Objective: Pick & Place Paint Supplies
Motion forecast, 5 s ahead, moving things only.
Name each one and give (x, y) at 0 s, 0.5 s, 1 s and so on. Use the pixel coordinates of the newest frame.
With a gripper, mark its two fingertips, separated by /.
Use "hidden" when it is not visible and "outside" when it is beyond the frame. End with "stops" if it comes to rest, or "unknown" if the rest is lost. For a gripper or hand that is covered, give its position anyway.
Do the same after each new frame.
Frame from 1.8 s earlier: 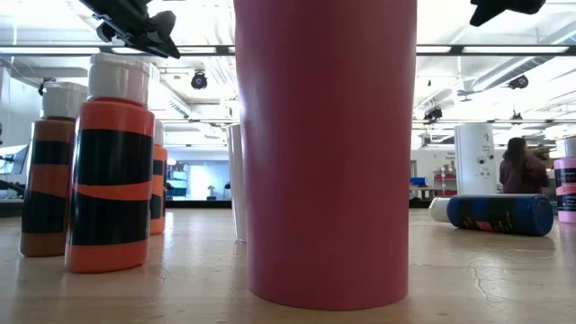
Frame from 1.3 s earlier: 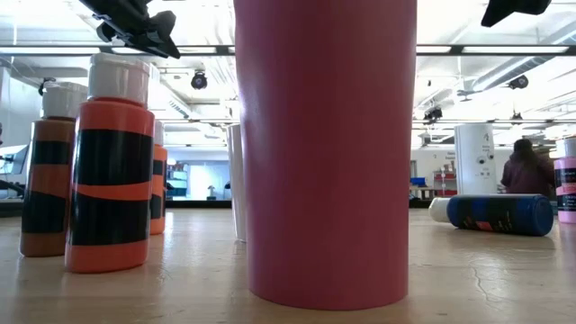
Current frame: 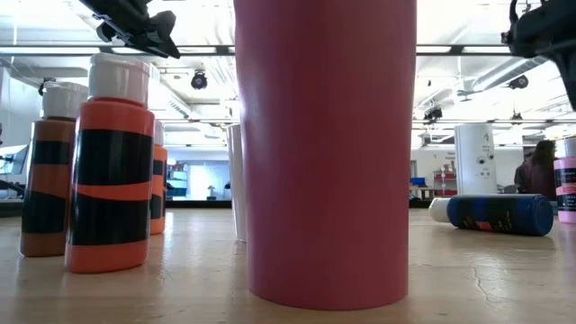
light pink paint bottle: (568, 181) (568, 181) (568, 181) (568, 181) (569, 181) (569, 180) (565, 176) (522, 127) hidden hidden hidden
robot's right gripper: outside (566, 132)/outside (553, 147)/outside (563, 156)/outside (564, 156)/outside (570, 156)/outside (563, 150)/(574, 151) (518, 102)/(528, 107) (445, 39)/(452, 49) (393, 20)/(401, 32) (371, 53)/(381, 62)

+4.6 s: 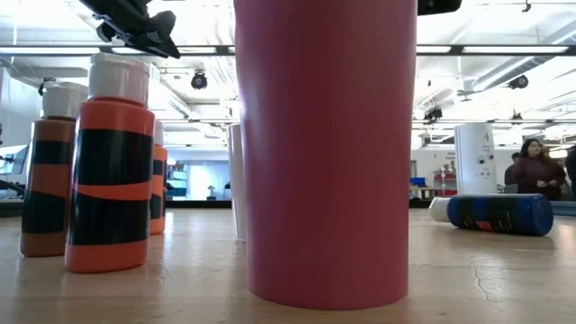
robot's right gripper: (383, 27)/(392, 39) (364, 57)/(374, 66) (354, 106)/(365, 111) (353, 120)/(364, 123) (364, 138)/(374, 140) (361, 139)/(372, 141) (356, 138)/(374, 141) (359, 85)/(376, 98) outside/(461, 21) outside outside

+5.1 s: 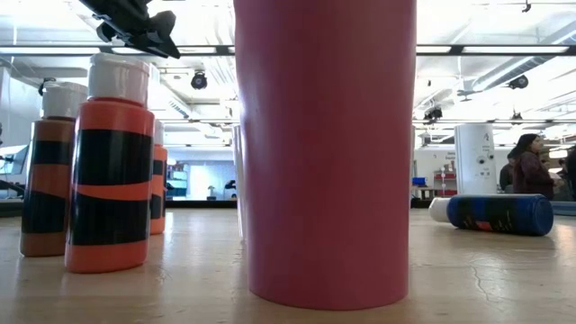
magenta paint bottle: hidden hidden hidden hidden hidden hidden hidden hidden (511, 30) (419, 14) hidden
robot's right gripper: outside outside outside outside outside outside outside outside outside outside/(430, 7) (355, 18)/(359, 32)

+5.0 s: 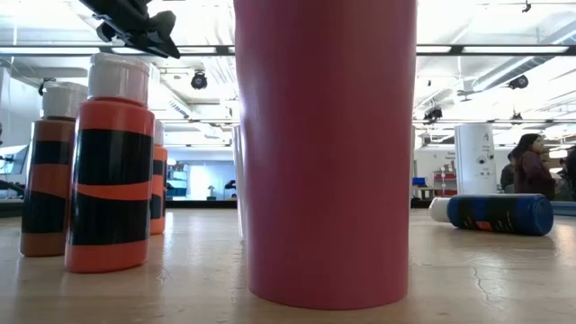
robot's left gripper: (165, 55)/(177, 56) (165, 55)/(177, 56) (165, 55)/(177, 56) (165, 55)/(177, 56) (165, 55)/(177, 56) (165, 55)/(177, 56) (165, 55)/(177, 56) (165, 55)/(177, 56) (165, 56)/(177, 57) (166, 53)/(178, 54) (185, 52)/(193, 48)
robot's right gripper: (355, 18)/(359, 32) (329, 54)/(336, 64) (339, 106)/(349, 112) (339, 127)/(348, 132) (340, 129)/(350, 134) (338, 121)/(351, 128) (373, 63)/(380, 69) (429, 5)/(435, 14) (505, 84)/(514, 87) (514, 125)/(527, 129) (496, 180)/(513, 185)

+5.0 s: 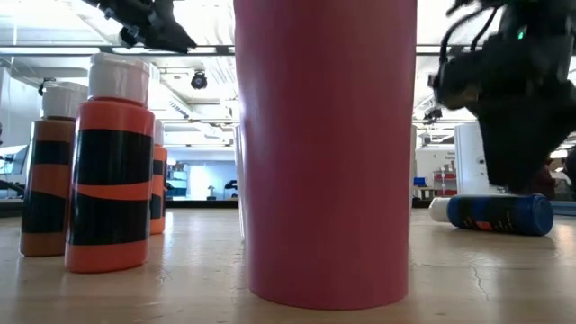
blue paint bottle: (492, 214) (476, 212) (434, 154) hidden hidden hidden hidden hidden hidden hidden hidden
robot's left gripper: (185, 52)/(193, 48) (196, 38)/(202, 30) (203, 36)/(207, 25) (234, 1)/outside outside outside outside outside outside outside outside
robot's right gripper: (496, 180)/(513, 185) (479, 235)/(492, 234) (435, 165)/(443, 168) (396, 36)/(401, 43) outside outside outside outside outside stops

